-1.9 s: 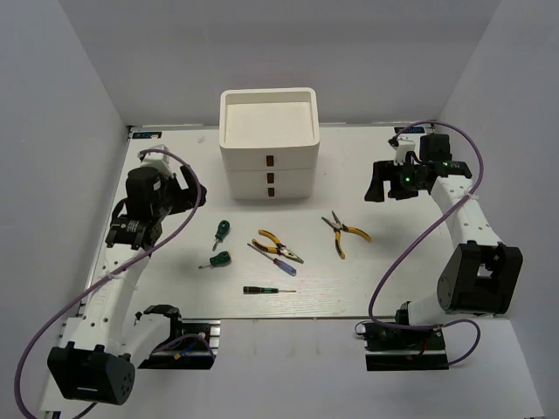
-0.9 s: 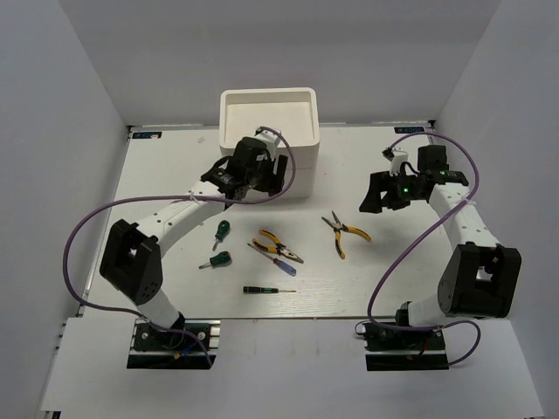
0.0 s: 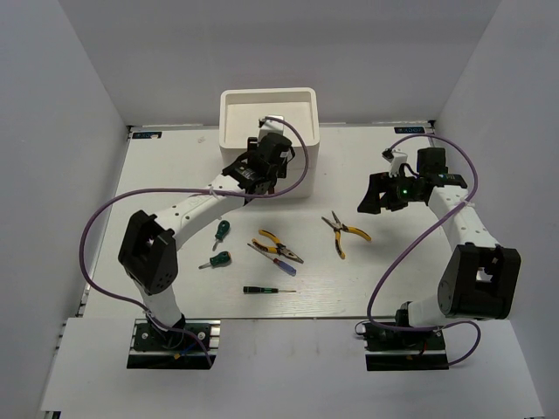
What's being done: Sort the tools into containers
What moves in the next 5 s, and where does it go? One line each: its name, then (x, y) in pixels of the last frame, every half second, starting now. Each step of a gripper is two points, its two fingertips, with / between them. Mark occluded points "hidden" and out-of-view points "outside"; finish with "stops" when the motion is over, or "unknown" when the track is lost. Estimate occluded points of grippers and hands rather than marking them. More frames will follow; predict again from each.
white top drawer: (270, 159) (270, 159) (269, 163) (269, 169) stops
slim yellow-handled pliers: (344, 233) (344, 233) (344, 233) (344, 233) (344, 233) (348, 234) (343, 179) (297, 152) (279, 141) (273, 141) (274, 149)
robot's left gripper: (259, 161)/(277, 163) (267, 162)/(271, 162) (269, 167)/(269, 167) (271, 185)/(272, 186) (246, 201)/(265, 203) (224, 229)/(248, 227) (241, 248)/(262, 241) (247, 248)/(264, 238) stops
robot's right gripper: (358, 209)/(376, 205) (359, 209)/(376, 204) (359, 210)/(375, 206) (357, 217)/(371, 210) (355, 234)/(365, 220) (356, 231)/(356, 231) (361, 178)/(362, 175) (313, 144)/(313, 141) (289, 121)/(289, 118) (287, 136)/(287, 134) (284, 146)/(285, 139)

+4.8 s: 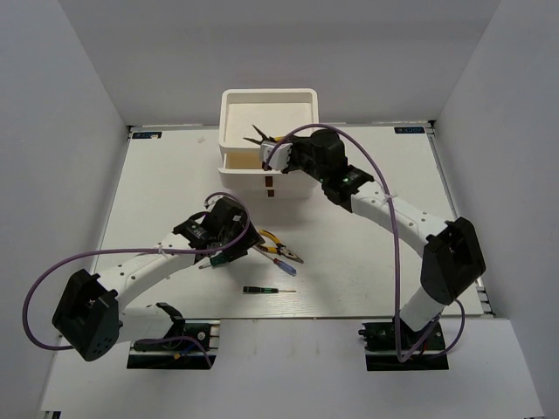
slim yellow-handled pliers: (274, 144) (274, 155) (273, 164) stops
robot's left gripper: (247, 251)/(263, 241) (248, 251)/(264, 241) (261, 246)/(262, 246) (259, 249)/(270, 242) (261, 251)/(270, 244) (267, 245)/(274, 239) (272, 242)/(275, 239) (271, 242)/(274, 240) (267, 247)/(275, 243) (270, 245)/(277, 241) (276, 243)/(276, 243)
robot's right gripper: (287, 139)/(288, 136) (284, 150)/(286, 138) (292, 135)/(292, 135) (327, 182)/(327, 182) (335, 183)/(335, 183) (340, 186)/(340, 186) (342, 190)/(342, 190) stops

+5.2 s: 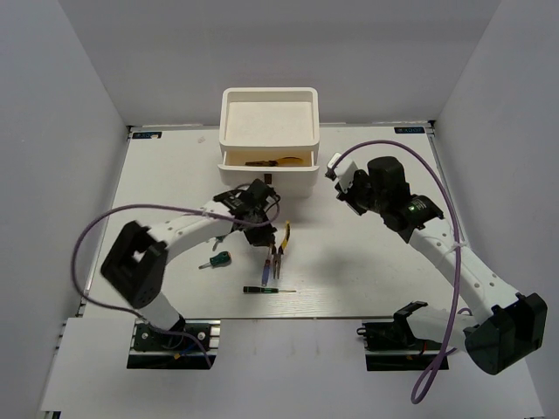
white top drawer: (268, 168) (268, 168) (268, 168) (268, 168) (268, 168) (268, 168) (268, 165) (265, 160) (266, 155) stops
yellow and black long-nose pliers: (279, 248) (284, 188) (280, 137) (271, 130) (264, 149) (258, 164) (257, 161) (254, 155) hidden hidden hidden
robot's left gripper: (272, 243)/(272, 242) (277, 186)/(277, 186) (277, 132)/(278, 131) (266, 138)/(266, 137) (259, 152)/(273, 139) (253, 131)/(253, 131) (199, 179)/(215, 168) (202, 198)/(219, 187) (204, 202)/(221, 191) (209, 211)/(226, 200) (251, 205)/(251, 205)
robot's right gripper: (344, 194)/(344, 194) (347, 194)/(347, 194) (355, 201)/(355, 201) (355, 204)/(355, 204) (355, 204)/(355, 204) (320, 207)/(320, 207) (278, 176)/(278, 176) (269, 171)/(269, 171) (273, 158)/(273, 158) (273, 153)/(273, 153) (291, 171)/(296, 165)

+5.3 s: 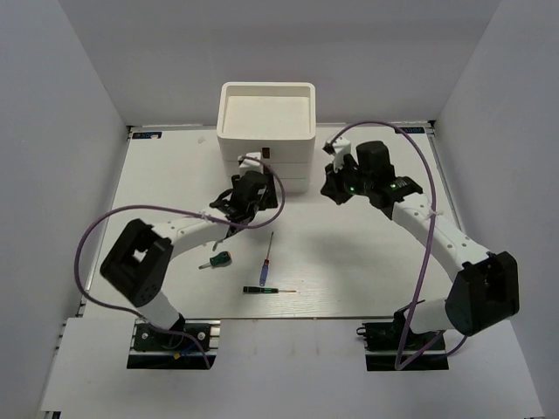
blue-handled screwdriver: (266, 261) (266, 261) (266, 261) (266, 261) (266, 261) (266, 261) (266, 261) (266, 261) (270, 257) (278, 231) (273, 182)
robot's left gripper: (252, 194)/(272, 193) (258, 171)/(276, 171) (260, 168)/(274, 169) (268, 171)/(268, 171) (267, 188)/(267, 188) (251, 192)/(276, 195) (222, 211)/(235, 208) (195, 257)/(216, 248) (196, 266)/(218, 254) (230, 266)/(230, 266) (238, 279)/(247, 269)
robot's right gripper: (321, 191)/(321, 191) (340, 196)/(340, 196) (342, 195)/(342, 195) (342, 195)/(342, 195) (339, 196)/(339, 196) (324, 216)/(327, 200) (296, 260)/(283, 245) (273, 275)/(258, 265) (270, 273)/(266, 271) (271, 231)/(269, 227) (266, 174)/(266, 169)

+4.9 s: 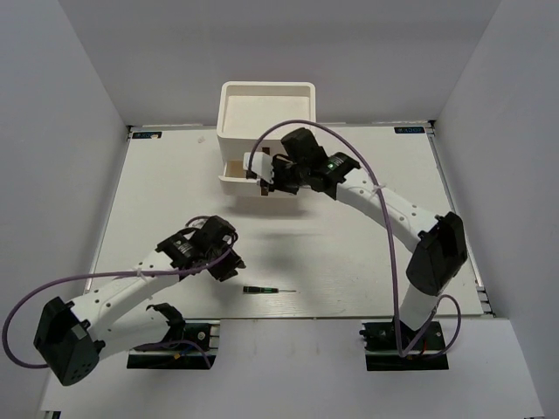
blue-handled screwdriver: (273, 182) hidden hidden (270, 169) (269, 169) (271, 170) (274, 171) (274, 171) (274, 171) (270, 169) (270, 166)
black and green precision screwdriver: (267, 290) (267, 290) (267, 290) (266, 293) (270, 291) (282, 246) (289, 181) (276, 162) (273, 175) (274, 174) (274, 170)
robot's left gripper: (237, 272)/(243, 266) (245, 285)/(256, 268) (248, 290)/(259, 273) (250, 291)/(258, 280) (255, 287)/(257, 284) (279, 227)/(282, 224) (270, 173)/(271, 169) (258, 161)/(259, 156) (259, 168)/(261, 155) (217, 195)/(228, 186) (195, 237)/(216, 226)
robot's right gripper: (271, 187)/(271, 182) (255, 162)/(255, 158) (258, 175)/(258, 160) (279, 177)/(283, 162) (291, 179)/(296, 166) (305, 182)/(310, 169) (327, 189)/(334, 176) (335, 191)/(343, 179) (330, 198)/(337, 186) (288, 205)/(288, 205) (272, 188)/(272, 188)

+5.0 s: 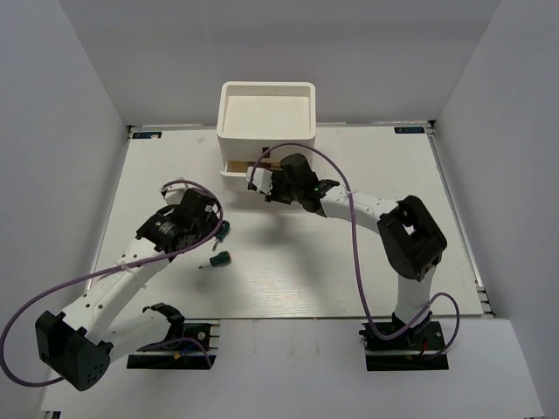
robot's left gripper: (196, 237)/(216, 226) (196, 243)/(217, 232) (199, 240)/(221, 230) (229, 216)/(229, 216) (249, 198)/(266, 196) (258, 187)/(273, 186) (265, 193)/(277, 193) (266, 191)/(278, 190) (271, 186)/(273, 186) (268, 197)/(268, 197) (264, 200)/(277, 200)
robot's right gripper: (272, 189)/(272, 189) (275, 179)/(275, 179) (275, 171)/(275, 171) (281, 186)/(289, 173) (320, 208)/(335, 199) (333, 201)/(348, 194) stops

